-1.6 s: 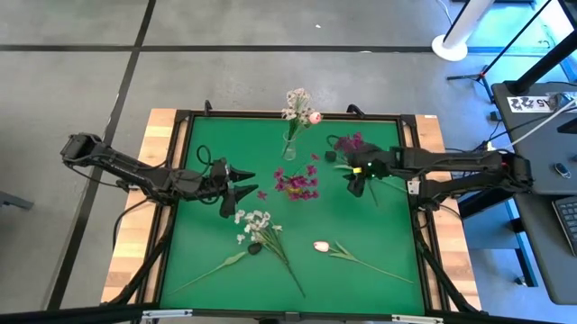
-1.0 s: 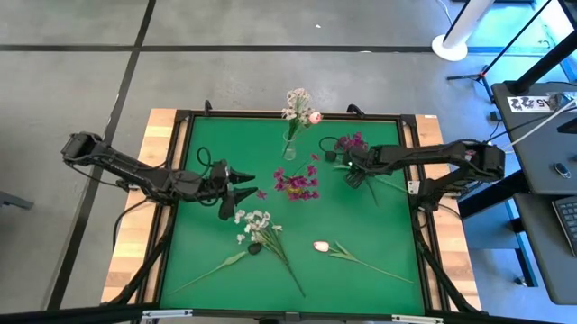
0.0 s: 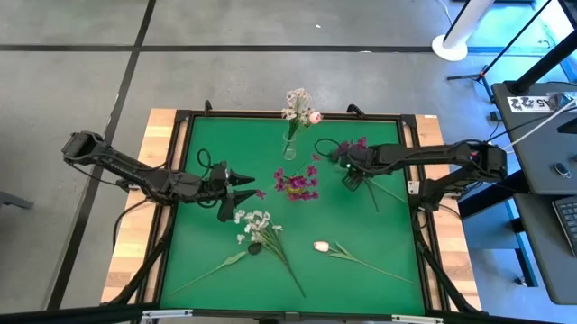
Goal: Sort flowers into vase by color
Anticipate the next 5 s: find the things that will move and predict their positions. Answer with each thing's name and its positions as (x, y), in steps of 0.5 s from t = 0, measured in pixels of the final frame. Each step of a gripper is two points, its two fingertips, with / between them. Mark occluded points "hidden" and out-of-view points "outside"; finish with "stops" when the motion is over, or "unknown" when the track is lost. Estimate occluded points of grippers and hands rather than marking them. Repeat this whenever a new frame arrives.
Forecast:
black tulip: (361, 174) (362, 174) (363, 175) (361, 174) (353, 162) (354, 152) (354, 156) (350, 163) (354, 171) (340, 162) (326, 163)
robot's left gripper: (255, 181)/(257, 192) (255, 181)/(257, 192) (255, 181)/(257, 191) (255, 181)/(257, 191) (255, 179)/(256, 190) (247, 160)/(251, 171) (249, 162)/(252, 171) (251, 164)/(255, 174) (251, 161)/(255, 171) (252, 155)/(257, 165) (252, 154)/(257, 165)
robot's right gripper: (353, 173)/(362, 165) (352, 180)/(360, 171) (357, 176)/(362, 171) (357, 174)/(358, 174) (353, 159)/(353, 159) (349, 153)/(349, 152) (347, 161)/(347, 161) (339, 173)/(339, 172) (343, 175)/(343, 175) (329, 162)/(329, 162) (313, 165)/(313, 165)

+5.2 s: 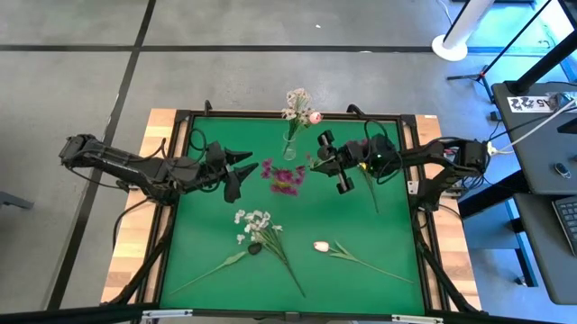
black tulip: (321, 163) (322, 163) (334, 156) (334, 146) (309, 140) (293, 141) (290, 145) (288, 150) (285, 156) (283, 163) (282, 170)
robot's left gripper: (252, 154)/(257, 165) (252, 154)/(257, 165) (247, 150)/(252, 161) (235, 139)/(240, 151) (236, 140)/(241, 151) (236, 142)/(242, 153) stops
robot's right gripper: (311, 167)/(311, 166) (312, 167)/(312, 167) (325, 158)/(325, 158) (344, 150)/(344, 150) (302, 139)/(302, 139) (289, 149)/(289, 148) (289, 155)/(289, 155) (286, 156)/(286, 155) (283, 159)/(282, 159) (281, 165)/(281, 165) (282, 173)/(281, 173)

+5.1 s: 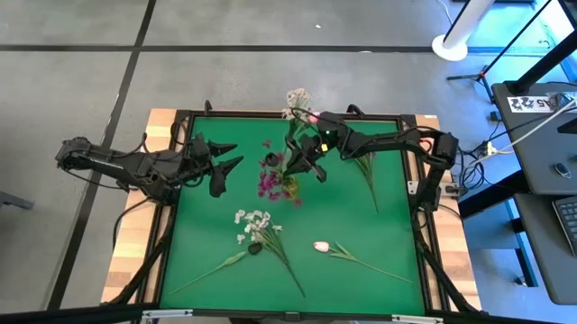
purple flower bunch: (276, 181) (282, 185) (289, 189) stops
robot's left gripper: (237, 146)/(243, 157) (237, 149)/(243, 159) (238, 151)/(242, 162) (234, 158)/(238, 170) (243, 187)/(246, 197) (247, 215)/(251, 226) (239, 223)/(242, 230) (236, 222)/(239, 231) (249, 228)/(251, 240) (233, 251)/(234, 263) (213, 262)/(217, 273)
robot's right gripper: (284, 175)/(283, 175) (292, 180)/(287, 176) (306, 170)/(298, 164) (333, 172)/(326, 163) (356, 202)/(348, 191) (365, 225)/(359, 215) (361, 234)/(358, 224) (360, 232)/(358, 222) (356, 231)/(355, 221) stops

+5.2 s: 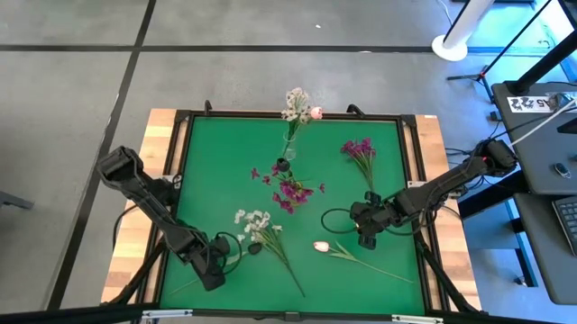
black tulip: (225, 264) (224, 260) (228, 257) (240, 257) (262, 250) (288, 209) (255, 199) (240, 202) (237, 195) (242, 180) (255, 173)
robot's left gripper: (211, 263)/(215, 274) (211, 260)/(213, 264) (216, 264)/(216, 264) (238, 256)/(238, 256) (282, 250)/(282, 250) (313, 212)/(313, 212) (283, 201)/(283, 201) (255, 207)/(255, 207) (247, 202)/(247, 202) (260, 185)/(260, 185) (269, 175)/(269, 175)
robot's right gripper: (355, 229)/(357, 220) (356, 232)/(357, 222) (355, 233)/(356, 223) (352, 233)/(353, 223) (343, 233)/(341, 222) (343, 232)/(341, 221) (340, 233)/(338, 221) (338, 231)/(336, 219) (337, 227)/(336, 215) (333, 214)/(334, 202) (324, 188)/(325, 178)

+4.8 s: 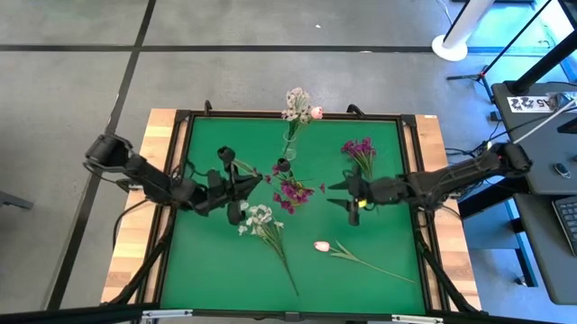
black tulip: (244, 171) (267, 175) (271, 175) (270, 176) (275, 177) (284, 180) (293, 182) (296, 180) (295, 180) (298, 184) (301, 186)
purple flower bunch: (290, 190) (297, 191) (296, 190) (295, 190) (297, 189) (303, 189) (308, 188) (304, 187) (303, 186) (309, 183) (311, 182)
robot's left gripper: (261, 178)/(261, 178) (281, 176)/(281, 176) (279, 174)/(279, 174) (280, 174)/(280, 174) (284, 177)/(284, 177) (288, 179)/(288, 179) (300, 181)/(300, 181) (300, 179)/(300, 179) (300, 180)/(300, 180) (299, 177)/(301, 182) (299, 176)/(303, 185)
robot's right gripper: (327, 200)/(329, 189) (321, 188)/(322, 179) (315, 193)/(315, 183) (309, 194)/(310, 185) (308, 192)/(308, 183) (309, 194)/(309, 185) (310, 194)/(310, 185) stops

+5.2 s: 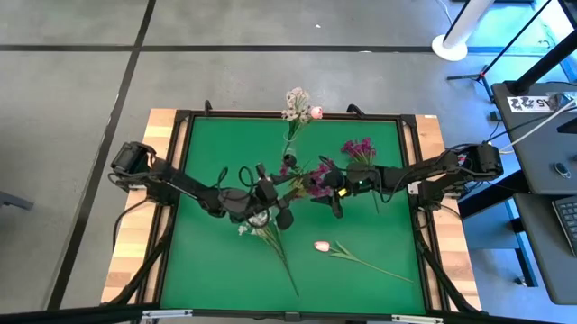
black tulip: (301, 186) (301, 186) (301, 186) (301, 186) (301, 184) (301, 179) (301, 178) (299, 180) (294, 180) stops
robot's left gripper: (298, 176)/(303, 185) (296, 177)/(301, 187) (300, 181)/(305, 191) (305, 178)/(309, 187) (304, 176)/(305, 179) (305, 173)/(305, 173) (305, 174)/(305, 174) (302, 177)/(304, 181) (294, 172)/(300, 183) (297, 169)/(303, 180) (293, 168)/(302, 185)

